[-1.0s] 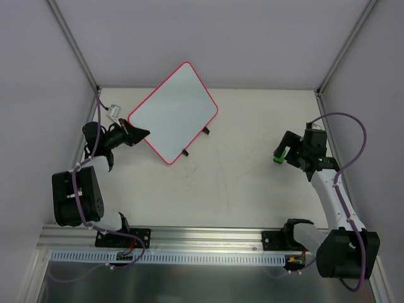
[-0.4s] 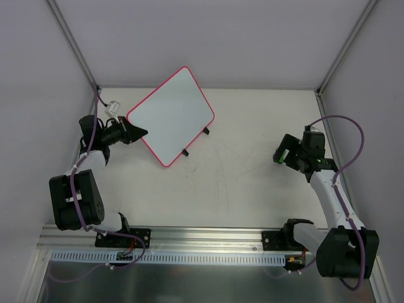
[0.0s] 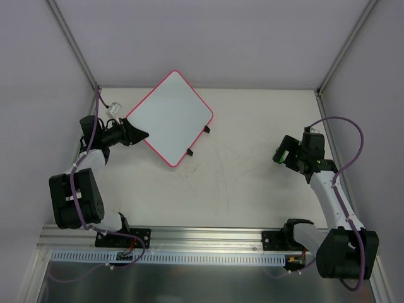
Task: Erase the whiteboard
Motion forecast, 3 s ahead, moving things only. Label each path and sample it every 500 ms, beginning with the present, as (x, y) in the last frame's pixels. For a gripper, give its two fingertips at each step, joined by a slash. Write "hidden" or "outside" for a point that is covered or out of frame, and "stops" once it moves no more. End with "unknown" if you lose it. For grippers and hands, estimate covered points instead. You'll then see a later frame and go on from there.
robot's left gripper: (146, 132)/(148, 133) (143, 133)/(149, 134) (139, 133)/(151, 134) (126, 140)/(143, 136) (101, 115)/(122, 108) (63, 80)/(99, 79) (50, 89)/(90, 88)
robot's right gripper: (275, 156)/(294, 166) (275, 158)/(294, 167) (275, 160)/(294, 169) (276, 157)/(296, 167) (307, 113)/(335, 120) (336, 96)/(376, 101) (345, 97)/(388, 101)

